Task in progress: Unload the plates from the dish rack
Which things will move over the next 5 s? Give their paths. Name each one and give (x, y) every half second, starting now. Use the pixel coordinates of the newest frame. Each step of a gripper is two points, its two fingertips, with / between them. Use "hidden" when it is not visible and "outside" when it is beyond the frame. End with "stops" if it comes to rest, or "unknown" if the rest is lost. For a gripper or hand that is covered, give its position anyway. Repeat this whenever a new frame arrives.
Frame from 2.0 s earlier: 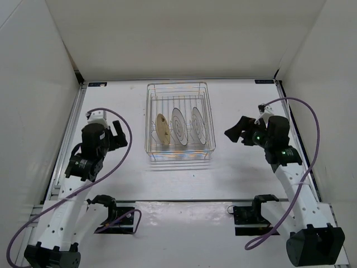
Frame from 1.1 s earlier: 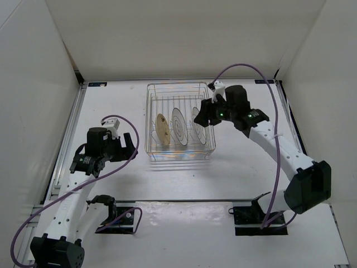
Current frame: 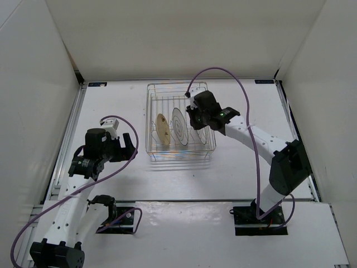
white ringed plate: (199, 126) (198, 112) (221, 107) (248, 150) (247, 172) (242, 176) (242, 174) stops
robot's left gripper: (119, 152)/(136, 151) (119, 152)/(136, 151) (119, 152)/(136, 151) (118, 151)/(136, 150) (118, 152)/(135, 151) (118, 153)/(135, 152) (121, 156)/(138, 153) (139, 147)/(155, 145) (147, 122)/(165, 123) (151, 123)/(166, 127) (153, 124)/(161, 126)
robot's right gripper: (192, 123)/(194, 122) (193, 112)/(193, 111) (218, 109)/(218, 109) (243, 160)/(243, 160) (236, 171)/(245, 169) (233, 168)/(247, 167) (239, 166)/(259, 164) (242, 166)/(262, 164) (241, 166)/(261, 164) stops

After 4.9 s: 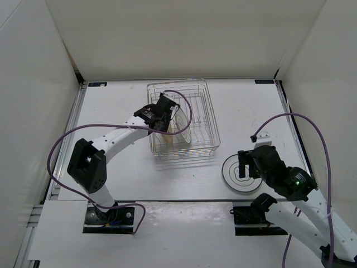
white ringed plate: (183, 125) (182, 125) (182, 125) (182, 125) (182, 125) (182, 125) (181, 126) (176, 127) stops
small tan plate: (166, 129) (165, 129) (165, 129) (165, 129) (165, 129) (165, 129) (165, 130) (160, 127) (162, 114) (151, 144) (158, 185)
robot's left gripper: (153, 124)/(161, 126) (153, 118)/(158, 120) (145, 105)/(149, 105) (160, 111)/(160, 111) (163, 129)/(168, 130) (155, 121)/(166, 124) (157, 126)/(161, 127) (154, 122)/(157, 122) (152, 106)/(154, 107) (137, 140)/(139, 140) (146, 181)/(148, 181)

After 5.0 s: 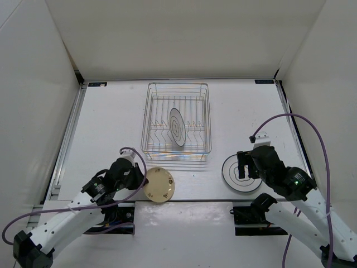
white ringed plate: (177, 127) (177, 127) (177, 127) (177, 127) (177, 127) (174, 125) (190, 111) (206, 127) (227, 148) (236, 163) (241, 166)
wire dish rack: (177, 121) (177, 121) (177, 121) (177, 121) (177, 121) (174, 122) (187, 123) (187, 123) (187, 123) (187, 123) (186, 120)
robot's left gripper: (146, 181)/(148, 181) (146, 180)/(161, 177) (135, 160)/(153, 159) (157, 116)/(176, 119) (162, 122)/(173, 125) (169, 118)/(170, 119) (179, 107)/(181, 107) (195, 122)/(196, 122) (218, 141)/(219, 141) (226, 155)/(227, 155) (234, 157)/(245, 159)
robot's right gripper: (239, 167)/(259, 164) (239, 167)/(259, 164) (239, 167)/(258, 164) (239, 167)/(259, 164) (239, 167)/(259, 164) (239, 167)/(259, 164) (241, 166)/(261, 163) (247, 164)/(267, 163) stops

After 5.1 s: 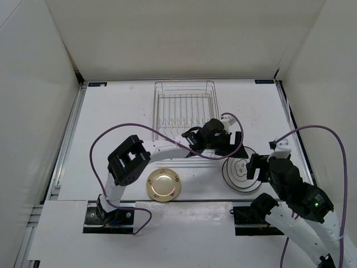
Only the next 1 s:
robot's left gripper: (233, 154)/(247, 156) (226, 134)/(244, 139) (156, 133)/(175, 144)

